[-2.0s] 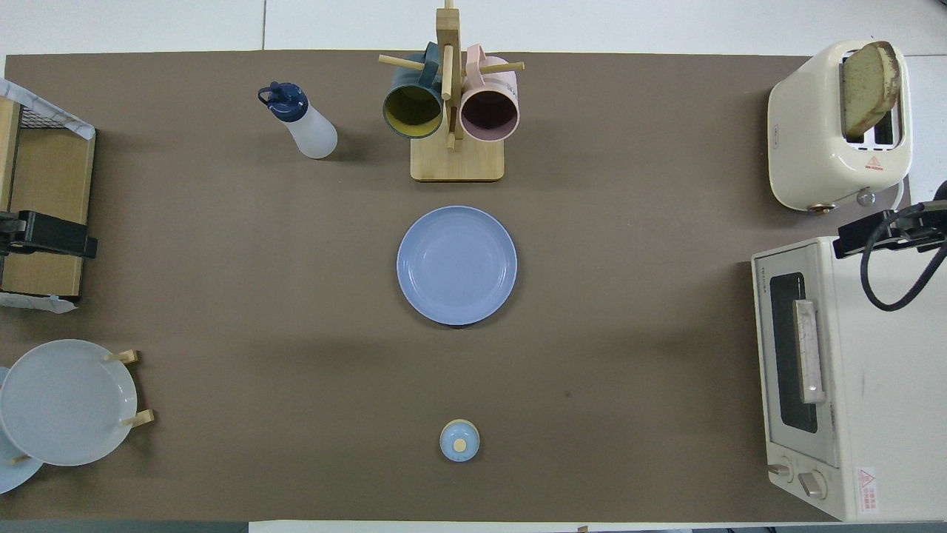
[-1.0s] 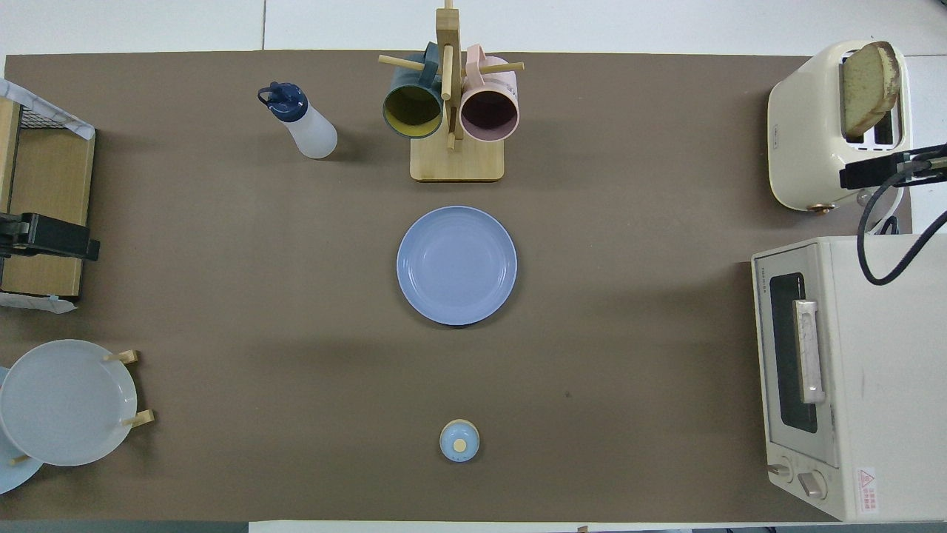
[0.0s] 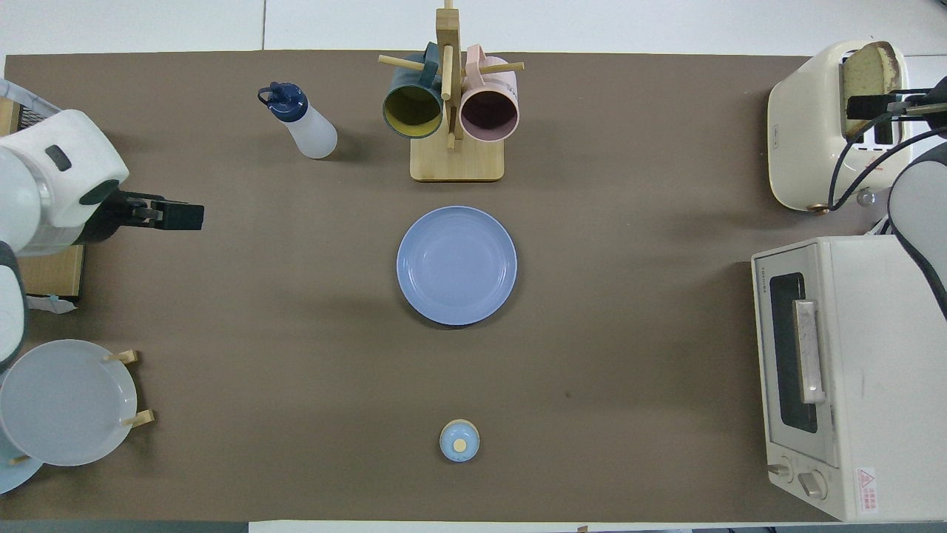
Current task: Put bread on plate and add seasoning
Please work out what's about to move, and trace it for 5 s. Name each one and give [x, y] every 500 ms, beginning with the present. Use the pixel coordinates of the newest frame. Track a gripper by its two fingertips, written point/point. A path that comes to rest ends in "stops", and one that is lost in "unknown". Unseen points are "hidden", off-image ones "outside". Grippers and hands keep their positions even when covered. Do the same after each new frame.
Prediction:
slice of bread: [867, 92] [867, 92] [867, 92] [864, 88] [863, 92] [791, 159] [627, 213] [498, 259] [442, 266] stops
robot's left gripper: [199, 210]/[129, 199] [261, 207]/[199, 193] [304, 193]/[248, 183] [332, 188]/[279, 178] [356, 191]/[305, 185] [345, 176]/[292, 172] [343, 157]/[289, 155] [335, 142]/[281, 141] [331, 129]/[278, 130] stops
robot's right gripper: [927, 99]/[854, 104] [923, 88]/[851, 92] [922, 79]/[859, 86] [883, 61]/[875, 63] [874, 66]/[868, 68] [812, 121]/[805, 124] [632, 175]/[627, 177] [503, 239]/[498, 240] [444, 249]/[439, 250] stops

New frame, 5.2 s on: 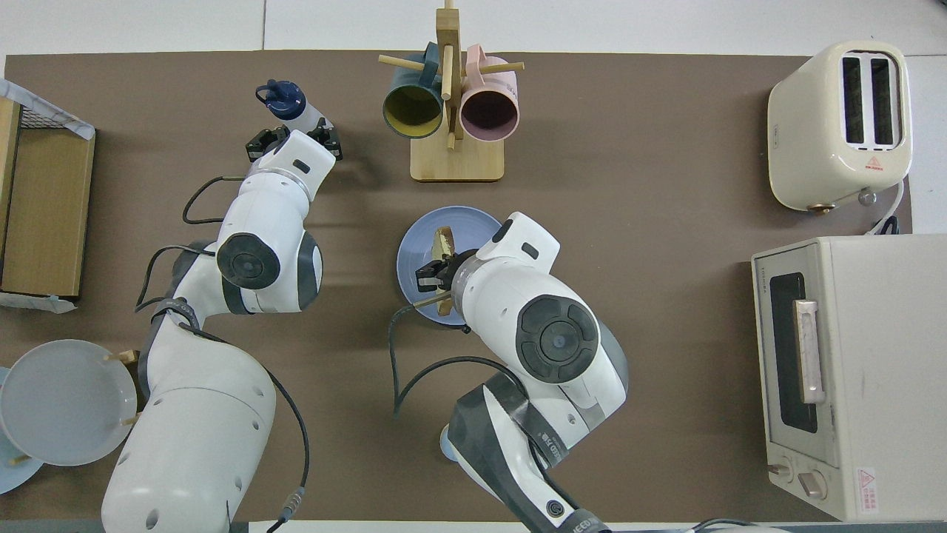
slice of bread: [444, 271] [462, 271] [476, 269] stops
seasoning bottle with blue cap: [300, 121] [291, 117] [280, 99] [272, 87] [267, 79] [261, 71] [256, 117] [273, 189] [292, 234] [302, 260] [305, 266]
robot's left gripper: [321, 120]/[291, 121] [311, 115]/[283, 118] [300, 100]/[275, 102] [289, 84]/[264, 88] [287, 70]/[260, 70] [279, 72]/[249, 67] [266, 136]/[240, 116] [267, 215]/[256, 185] [290, 258]/[287, 227] [295, 282]/[295, 251] [297, 286]/[296, 255]
robot's right gripper: [451, 258]/[446, 259] [485, 259]/[481, 260] [515, 252]/[481, 257] [534, 235]/[475, 243] [512, 244]/[452, 251] [470, 228]/[405, 214] [449, 215]/[388, 182] [459, 203]/[402, 166] [459, 203]/[401, 165] [454, 206]/[396, 169] [432, 223]/[370, 184]

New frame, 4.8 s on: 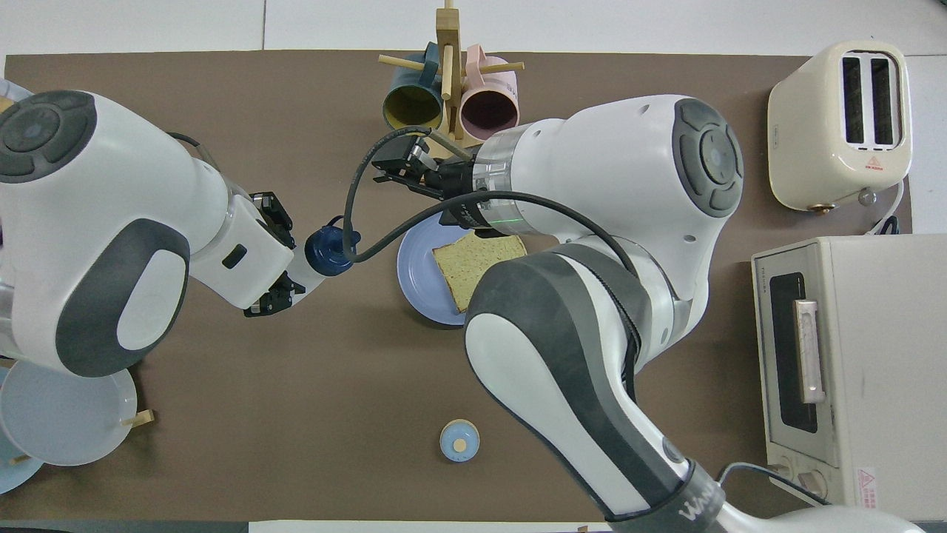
robot's right gripper: [441, 215]/[381, 175] [435, 242]/[373, 209] [408, 242]/[355, 220] [381, 245]/[340, 229] [378, 242]/[343, 228] [373, 237]/[344, 225] [366, 240]/[340, 230] [368, 238]/[343, 227] [362, 236]/[346, 230] [353, 225]/[343, 220] [342, 205]/[332, 199]

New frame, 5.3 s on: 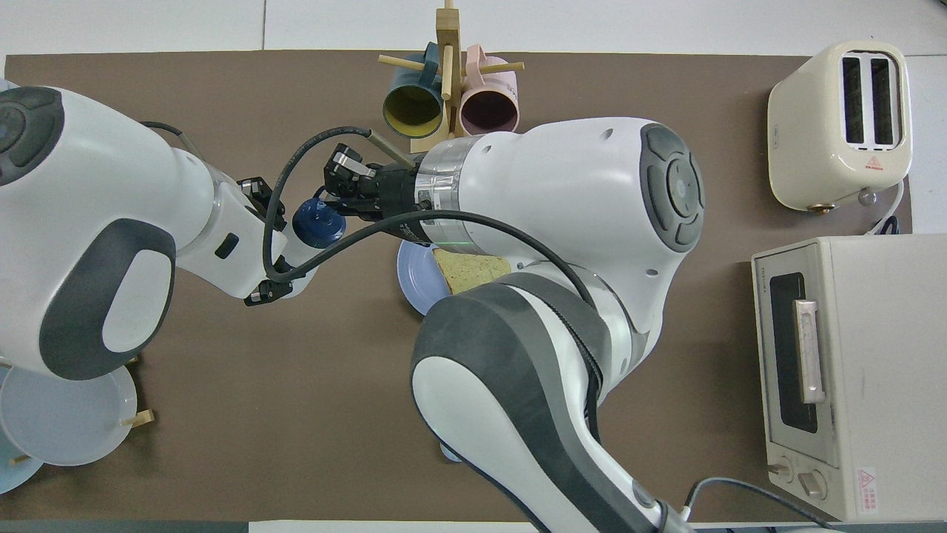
seasoning bottle with blue cap: [299, 249] [301, 246] [306, 258] [305, 261] [302, 260] [324, 253] [345, 233] [358, 210] [370, 211] stops
robot's left gripper: [296, 270]/[293, 239] [296, 266]/[293, 235] [302, 274]/[299, 242] [300, 279]/[297, 248] [296, 278]/[293, 246] [297, 264]/[295, 232] [340, 242]/[340, 211] [351, 222]/[357, 193] [356, 221]/[363, 193] [341, 214]/[351, 186] [356, 213]/[371, 188]
robot's right gripper: [342, 204]/[333, 197] [348, 192]/[340, 185] [366, 164]/[360, 158] [398, 184]/[364, 147] [607, 207]/[544, 187] [830, 227]/[749, 215] [885, 251]/[802, 246] [885, 250]/[804, 247] [887, 250]/[808, 251] [897, 250]/[817, 252] [898, 250]/[817, 252]

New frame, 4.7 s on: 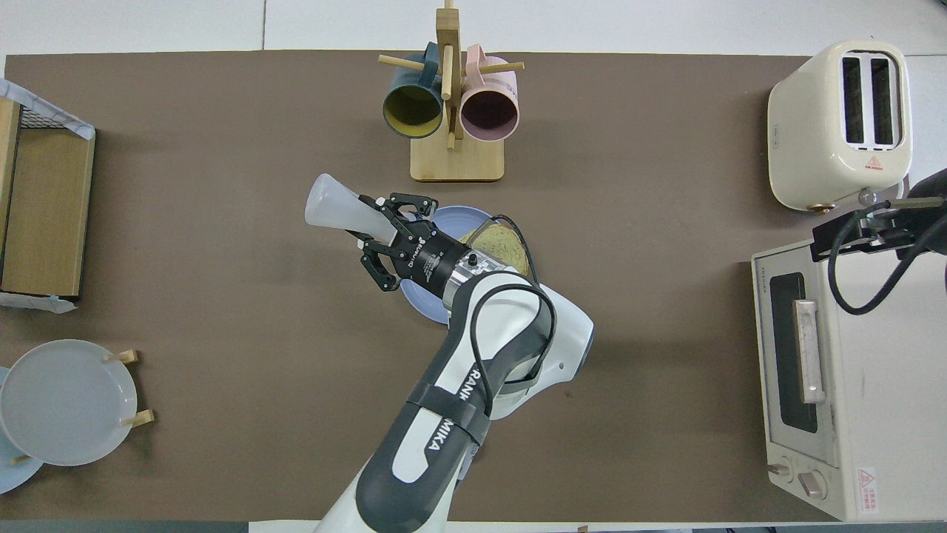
seasoning bottle with blue cap: [365, 218] [368, 205] [381, 211] [366, 201] [364, 198] [386, 213] [367, 200] [384, 209] [371, 204] [374, 207] [360, 203]
robot's left gripper: [349, 224]/[361, 198] [352, 208]/[367, 183] [369, 216]/[386, 192] [366, 216]/[382, 192] [344, 197]/[360, 173] [388, 225]/[405, 202] [328, 190]/[343, 166] [376, 214]/[393, 191] [360, 209]/[376, 186] [357, 206]/[371, 182] [346, 208]/[358, 183]

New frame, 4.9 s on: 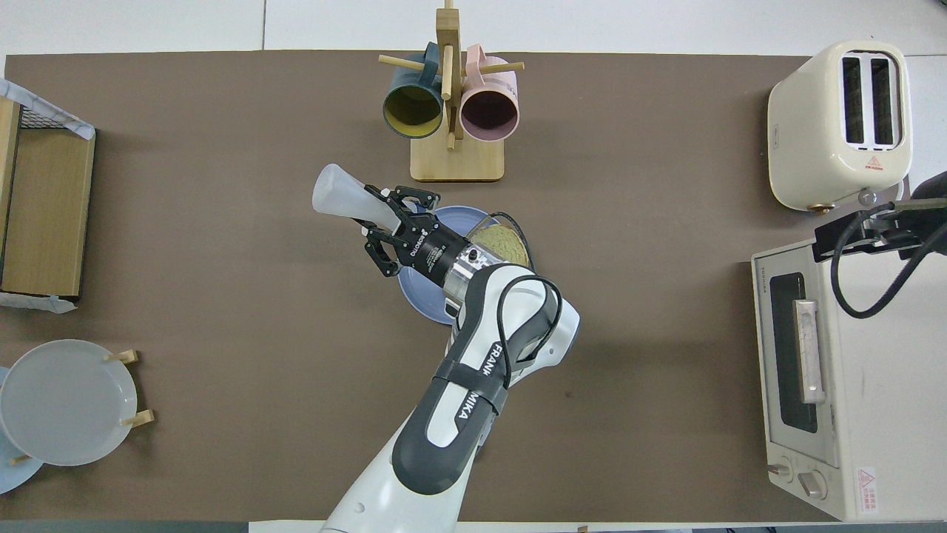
seasoning bottle with blue cap: [368, 209] [320, 175] [307, 162] [282, 128] [296, 116] [302, 107] [311, 111] stops
robot's left gripper: [354, 211]/[366, 187] [307, 186]/[313, 157] [301, 175]/[299, 147] [274, 144]/[256, 118] [302, 134]/[277, 120] [319, 114]/[293, 108] [319, 108]/[294, 107] [323, 103]/[298, 100] [324, 106]/[299, 103] [324, 110]/[300, 107] [334, 117]/[287, 111]

